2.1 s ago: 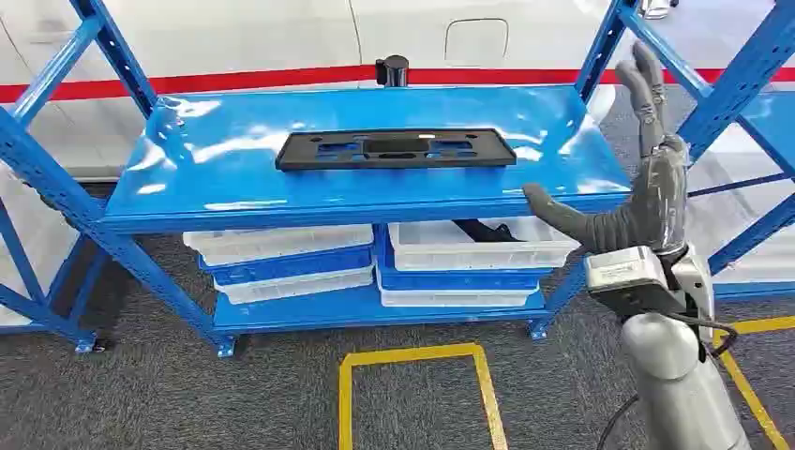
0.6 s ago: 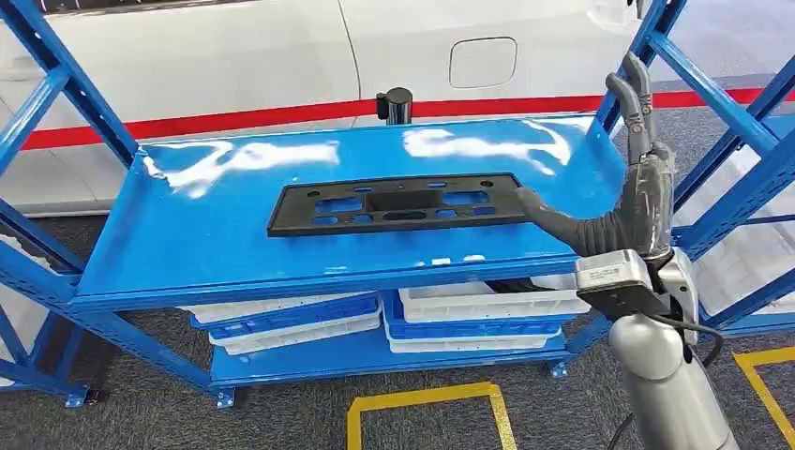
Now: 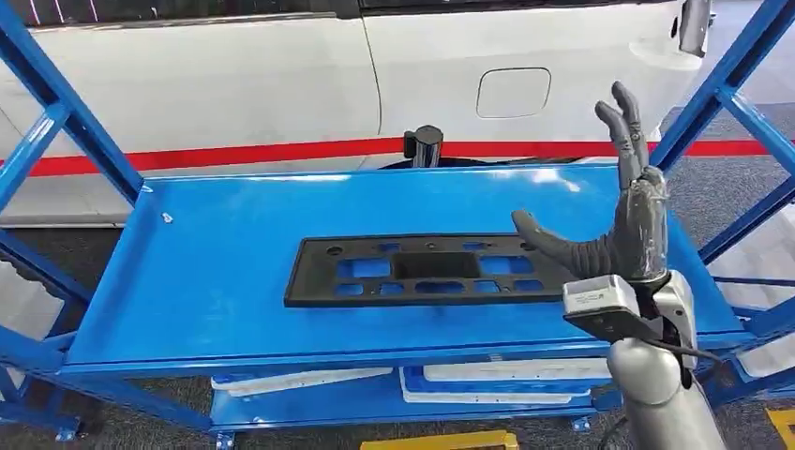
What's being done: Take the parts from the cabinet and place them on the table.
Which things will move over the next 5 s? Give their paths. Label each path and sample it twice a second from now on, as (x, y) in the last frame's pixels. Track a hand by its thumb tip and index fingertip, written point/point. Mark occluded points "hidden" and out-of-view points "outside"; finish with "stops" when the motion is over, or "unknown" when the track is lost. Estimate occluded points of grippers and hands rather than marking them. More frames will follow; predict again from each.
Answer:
black license plate bracket: (432, 269) (420, 282) (429, 282) (429, 282) (429, 287) (428, 283) (428, 279) stops
right robot hand: (517, 218)/(600, 108) (509, 313)/(576, 211) (462, 365)/(476, 260) (437, 346)/(436, 250) (426, 323)/(422, 241) (439, 307)/(446, 222) (452, 292)/(470, 202) (450, 289)/(471, 198) (427, 305)/(436, 218) (409, 331)/(410, 246) (408, 343)/(407, 266)

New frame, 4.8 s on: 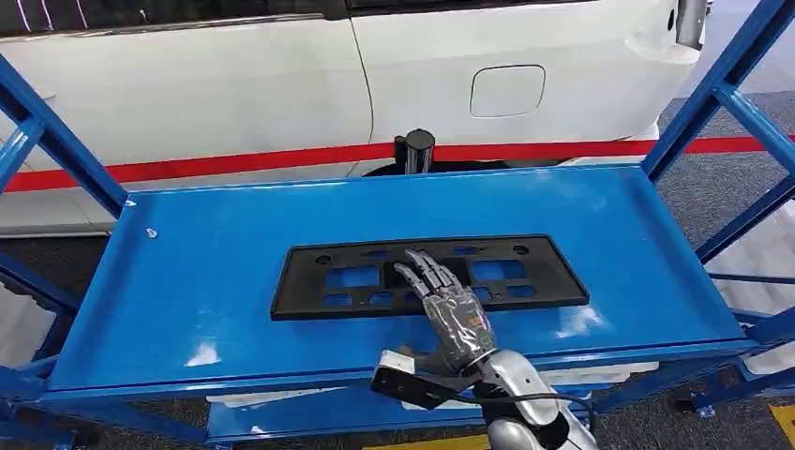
black license plate bracket: (427, 277) (439, 273) (451, 269) (464, 262) (480, 242) (514, 234) (538, 221) (542, 200) (529, 190) (530, 185) (557, 160)
right robot hand: (400, 351)/(397, 266) (420, 332)/(420, 266) (441, 313)/(443, 265) (466, 300)/(471, 265) (510, 306)/(521, 266) (555, 322)/(570, 275) (573, 312)/(590, 266) (558, 244)/(579, 215) (541, 235)/(556, 207) (540, 229)/(554, 200) (582, 232)/(601, 197)

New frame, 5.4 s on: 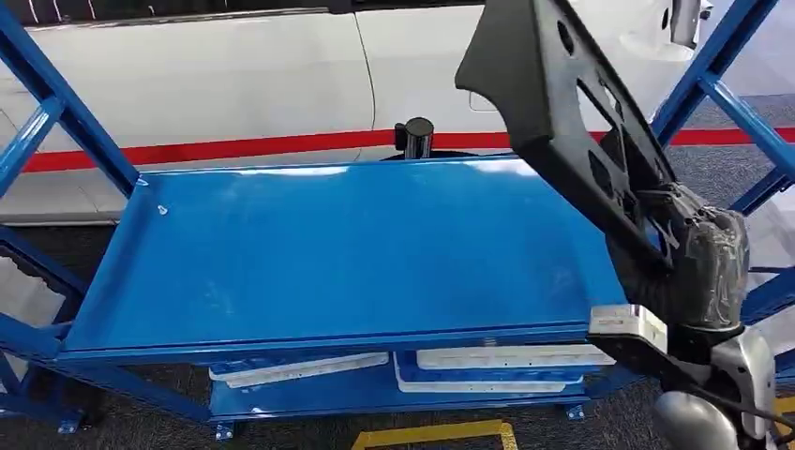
black license plate bracket: (579, 139) (581, 147) (571, 129) (570, 124) (568, 118) (563, 109) (556, 97) (548, 85) (522, 71) (535, 79) (587, 108)
right robot hand: (616, 234)/(638, 195) (624, 259)/(646, 211) (606, 239)/(631, 194) (594, 223)/(621, 182) (582, 208)/(611, 170) (570, 189)/(600, 155) (557, 165)/(587, 137) (544, 142)/(574, 118) (518, 120)/(546, 96) (529, 136)/(558, 115) (579, 180)/(612, 163)

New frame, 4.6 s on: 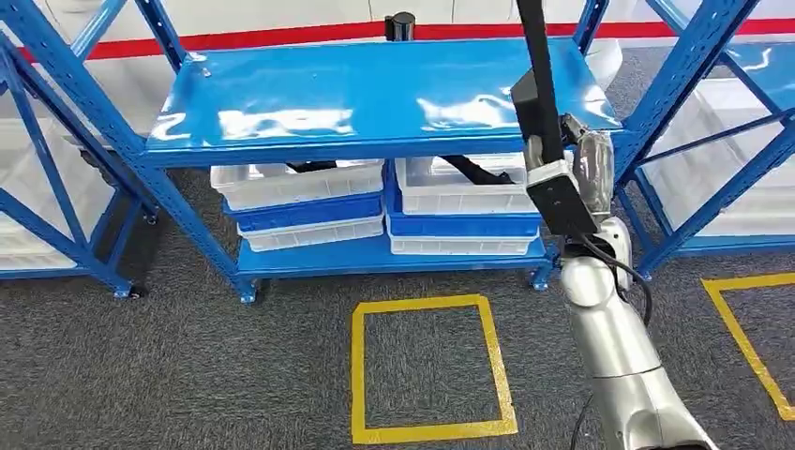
black license plate bracket: (540, 82) (599, 114) (630, 121) (654, 130) (665, 142) (664, 144) (669, 152) (686, 163) (713, 170) (718, 172) (732, 208)
right robot hand: (533, 140)/(563, 121) (590, 190)/(625, 174) (610, 195)/(649, 180) (634, 204)/(675, 190) (644, 213)/(689, 200) (643, 214)/(689, 199) (645, 221)/(691, 207) (662, 234)/(709, 224) (673, 229)/(727, 224) (675, 225)/(728, 222) (694, 271)/(748, 269)

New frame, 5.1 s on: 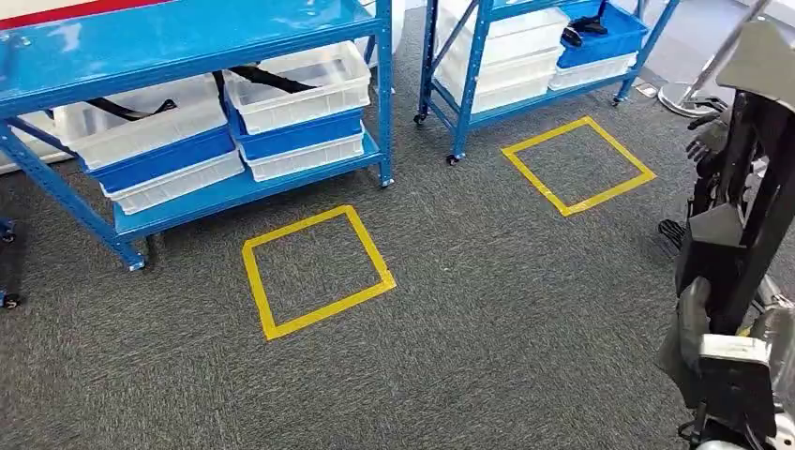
black license plate bracket: (735, 218) (775, 309) (780, 351) (770, 355) (769, 356) (768, 358) (764, 358) (759, 358) (754, 358) (756, 370) (758, 380)
right robot hand: (699, 282)/(753, 281) (759, 351)/(793, 343) (781, 381)/(793, 371) (773, 388)/(793, 373) outside outside outside outside (773, 373)/(793, 360) (779, 386)/(793, 372) (785, 393)/(793, 378)

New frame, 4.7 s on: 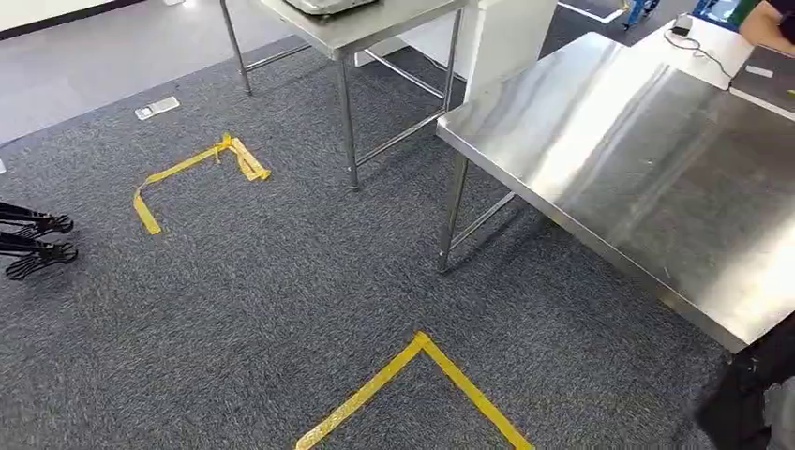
right robot hand: (783, 393)/(793, 378) (787, 393)/(793, 378) (788, 384)/(793, 370) (789, 372)/(793, 360) (790, 360)/(793, 351) (787, 357)/(793, 347) (784, 353)/(793, 343) stops

